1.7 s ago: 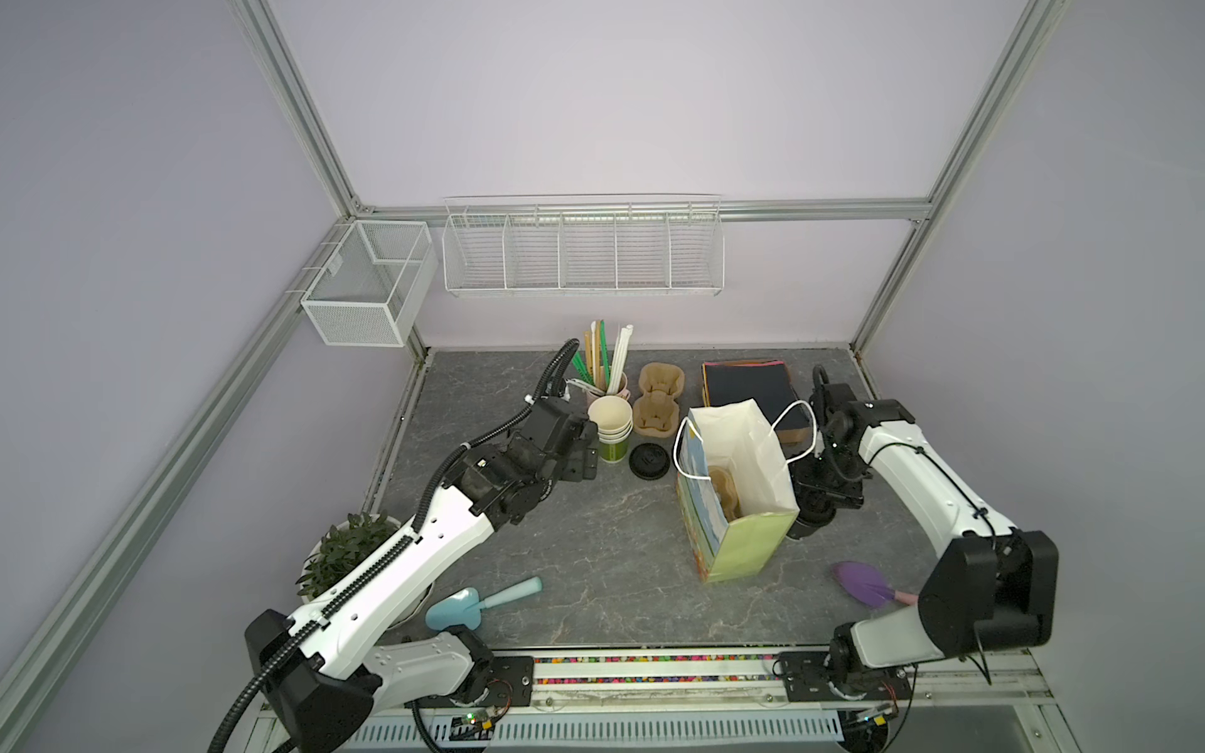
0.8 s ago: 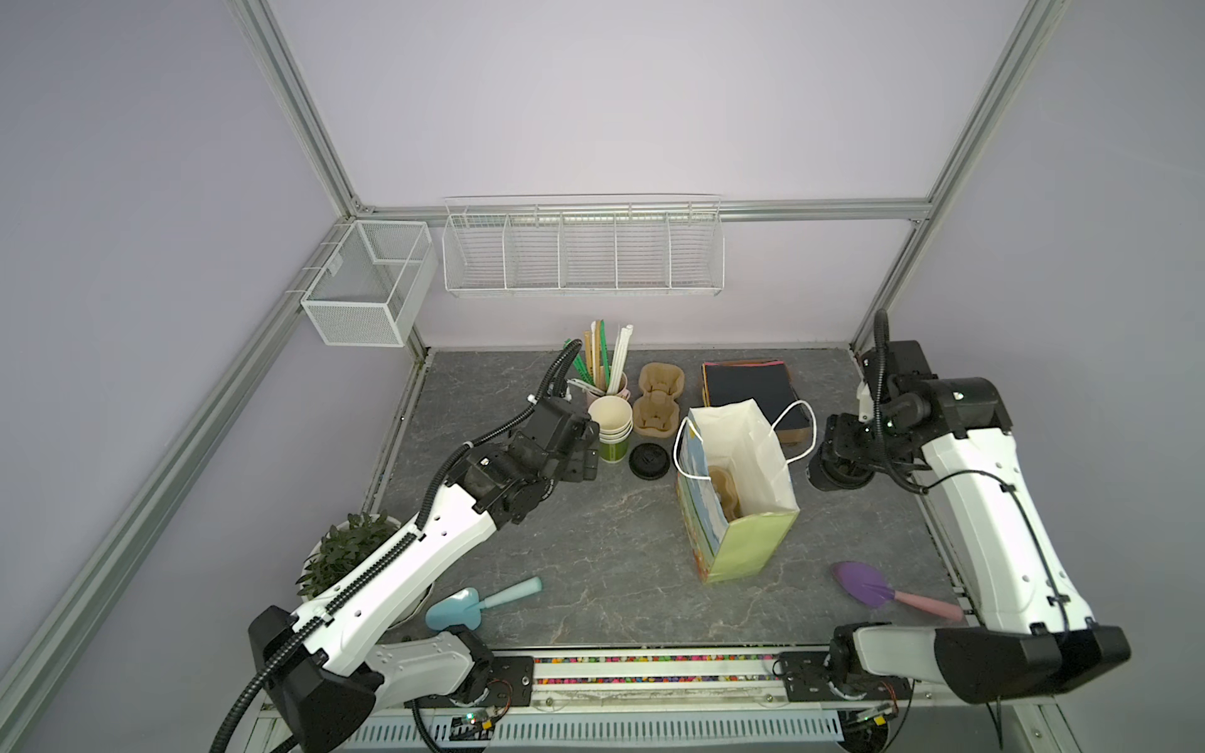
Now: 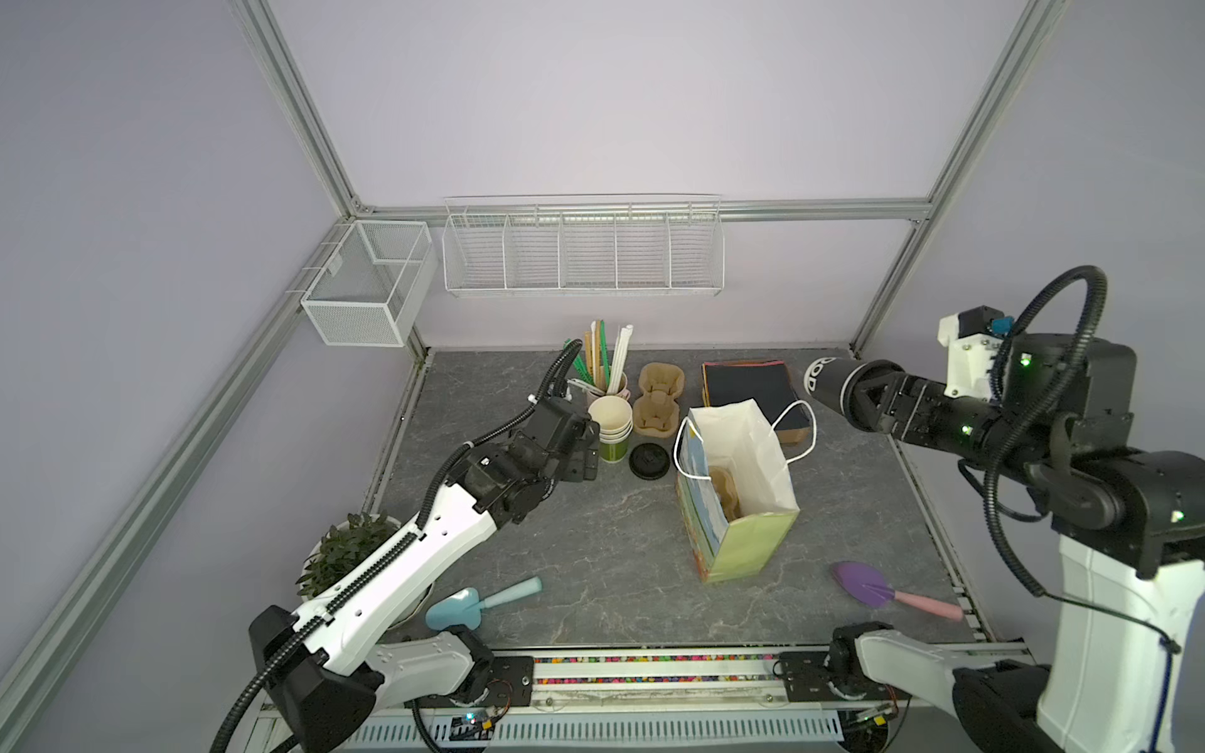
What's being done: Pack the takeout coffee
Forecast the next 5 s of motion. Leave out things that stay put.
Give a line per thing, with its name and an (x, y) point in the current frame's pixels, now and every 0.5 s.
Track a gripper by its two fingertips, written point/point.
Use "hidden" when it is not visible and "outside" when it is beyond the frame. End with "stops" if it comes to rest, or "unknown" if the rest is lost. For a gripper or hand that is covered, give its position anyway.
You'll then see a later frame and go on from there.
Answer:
black lidded coffee cup: (842, 386) (757, 404) (746, 456) (742, 491) hidden hidden hidden hidden hidden hidden hidden
robot's right gripper: (856, 387)/(900, 398) (763, 401)/(806, 397) (738, 449)/(782, 440) (733, 485)/(776, 476) (723, 496)/(764, 489) (721, 507)/(762, 500) (719, 514)/(759, 507) (721, 517)/(760, 511) (719, 521)/(758, 516) stops

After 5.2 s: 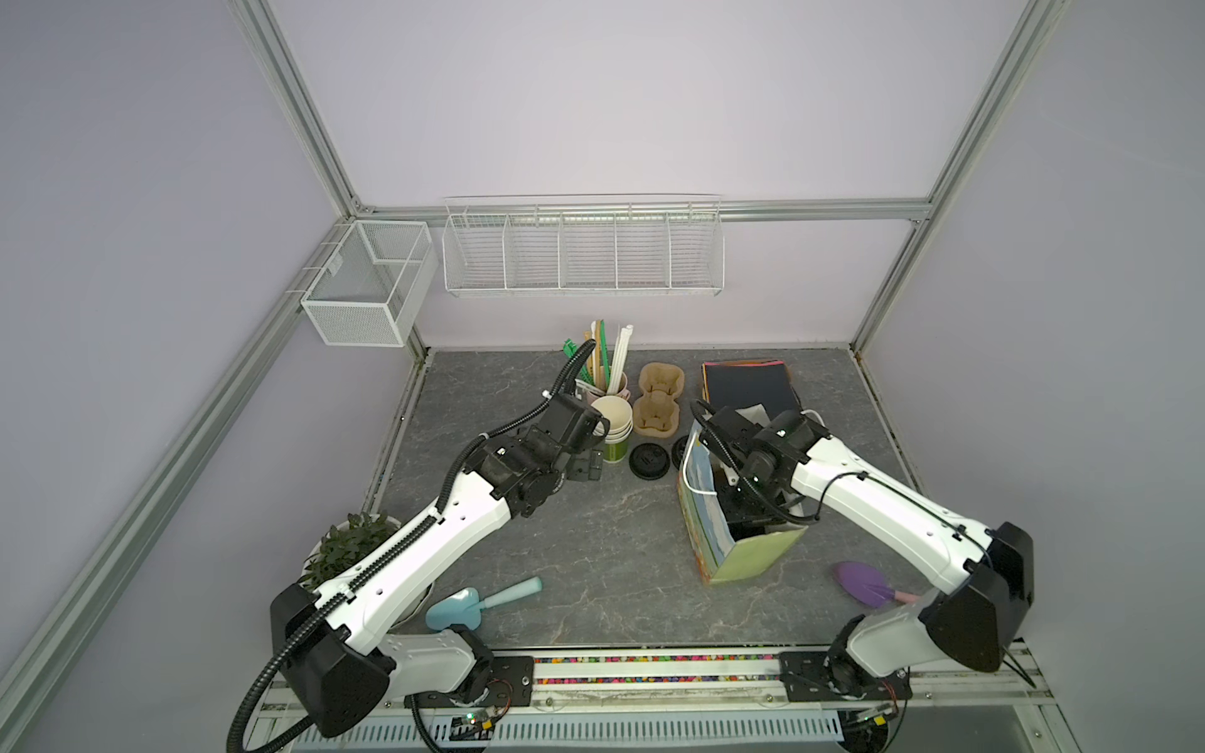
robot's right gripper: (718, 526)/(755, 521) (719, 526)/(757, 521) (721, 530)/(759, 527) (722, 532)/(761, 531) (723, 542)/(762, 541) (721, 556)/(760, 554) (720, 555)/(760, 553) (718, 551)/(763, 549) (713, 544)/(764, 542) stops

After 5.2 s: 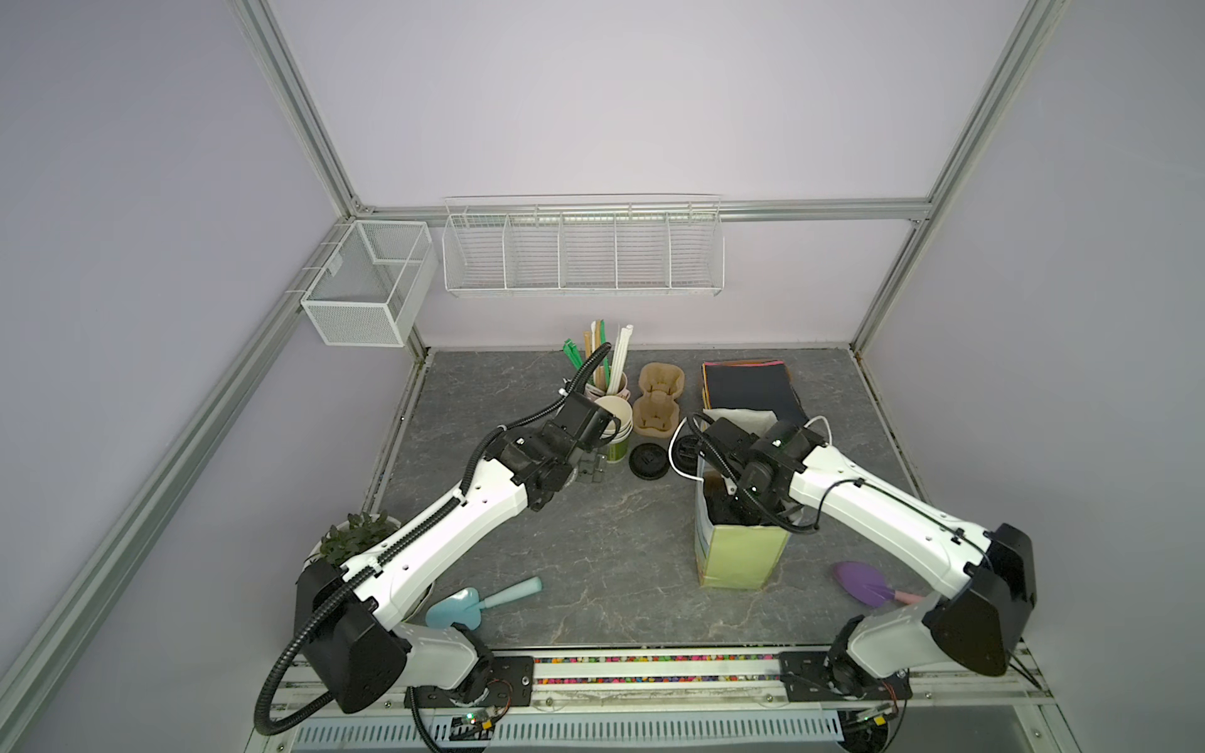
robot's left gripper: (543, 446)/(593, 455) (546, 442)/(597, 449) (564, 440)/(614, 450) (570, 440)/(621, 450) (569, 439)/(620, 450) (569, 438)/(620, 449) (553, 406)/(597, 401) (560, 391)/(585, 385) (575, 382)/(590, 378) stops
robot's right gripper: (711, 536)/(759, 533) (709, 527)/(757, 523) (712, 512)/(759, 509) (712, 490)/(759, 489) (713, 467)/(760, 466) (711, 437)/(759, 435) (765, 397)/(818, 393) (766, 404)/(818, 400) stops

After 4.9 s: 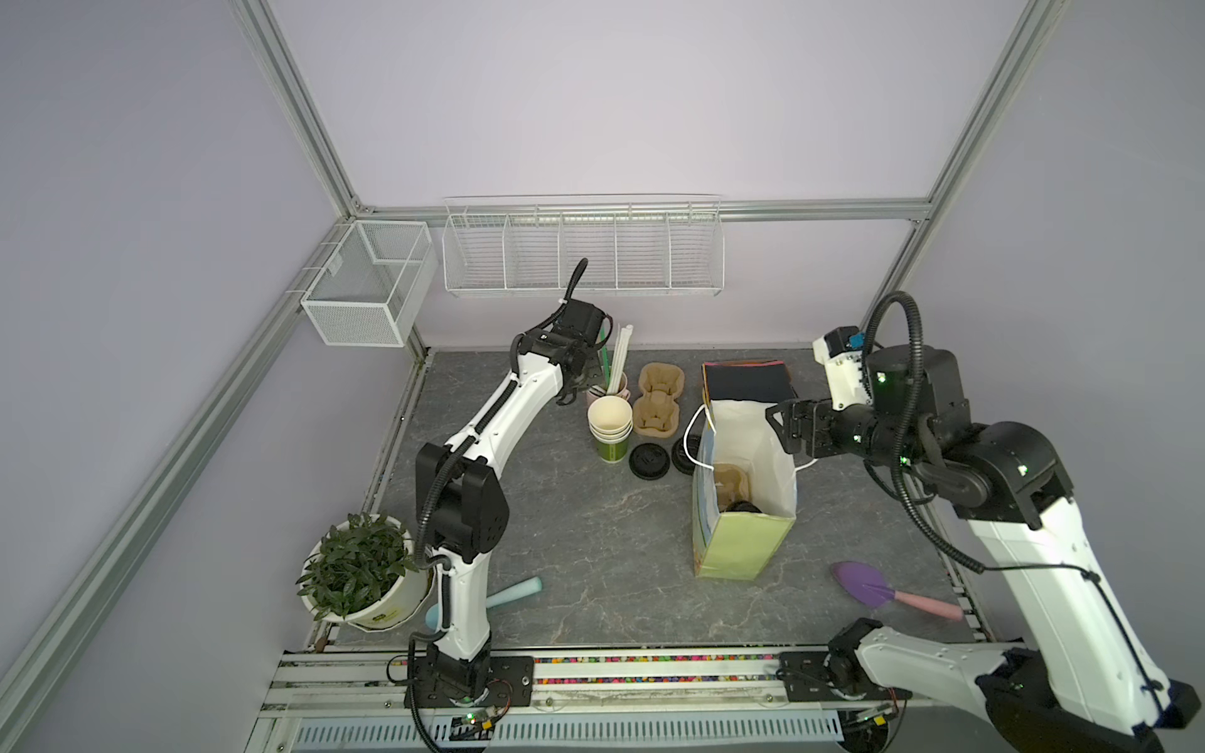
white wrapped straw: (618, 363) (610, 363) (633, 363) (651, 363) hidden hidden (727, 493) stops
robot's left gripper: (579, 380)/(581, 379) (576, 372)/(577, 372) (568, 339)/(570, 339) (623, 385)/(626, 386) (695, 432)/(697, 434) (713, 430)/(714, 432) (722, 424)/(741, 439) (659, 367)/(721, 399) (529, 388)/(596, 400) (504, 424)/(567, 430) (506, 419)/(568, 423)
robot's right gripper: (767, 413)/(817, 405) (768, 412)/(818, 405) (776, 407)/(828, 403) (804, 398)/(859, 402) (808, 404)/(862, 409) (805, 410)/(858, 415) (805, 410)/(857, 415) (832, 389)/(879, 411) (787, 377)/(825, 399) (745, 383)/(784, 398) (743, 397)/(771, 406)

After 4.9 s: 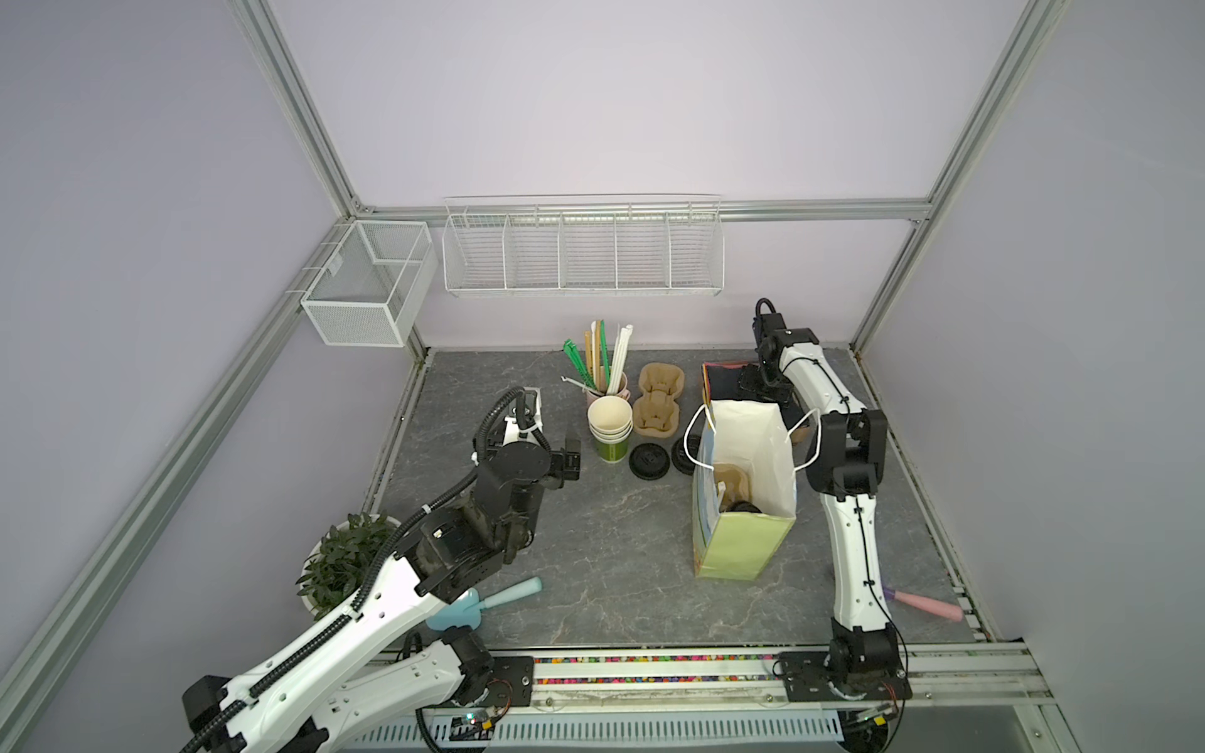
dark grey napkin: (755, 395) (755, 395) (757, 393) (757, 393) (760, 390) (769, 375) (767, 380) (743, 413) (735, 442) (742, 453) (740, 462)
robot's right gripper: (742, 395)/(772, 405) (748, 398)/(765, 403) (751, 399)/(762, 402) (758, 392)/(761, 393) (763, 386)/(765, 387) (771, 372)/(773, 373) (830, 323)/(833, 324) (769, 385)/(772, 385) (750, 443)/(752, 443) (749, 437)/(774, 440) (714, 433)/(732, 434)

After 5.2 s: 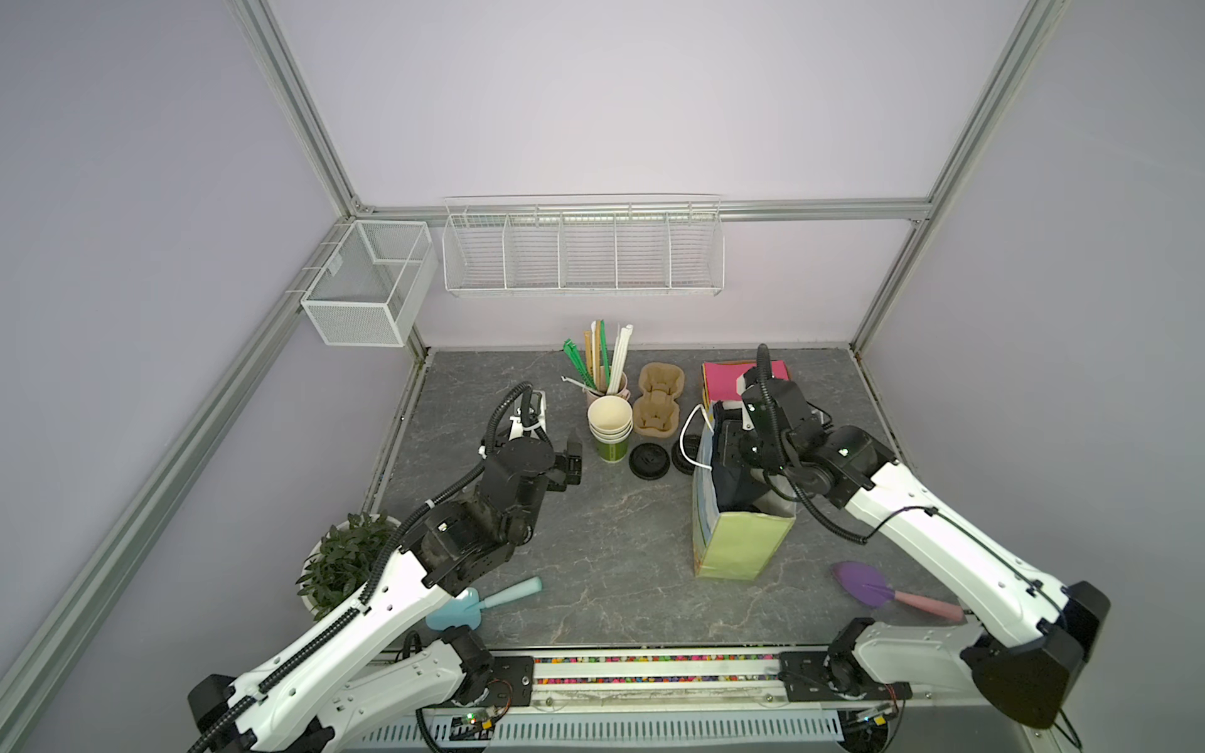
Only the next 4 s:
robot's left gripper: (516, 427)/(573, 431) (518, 427)/(574, 433) (515, 427)/(575, 433) (468, 426)/(529, 414) (441, 444)/(496, 425) (432, 442)/(482, 423) (432, 461)/(478, 442) (449, 449)/(495, 438) (450, 446)/(496, 435)
robot's right gripper: (714, 437)/(731, 438) (722, 436)/(738, 438) (737, 387)/(784, 388) (866, 394)/(927, 411) (869, 439)/(916, 468) (817, 440)/(861, 452) (801, 448)/(843, 455) (791, 446)/(832, 450) (791, 446)/(832, 449)

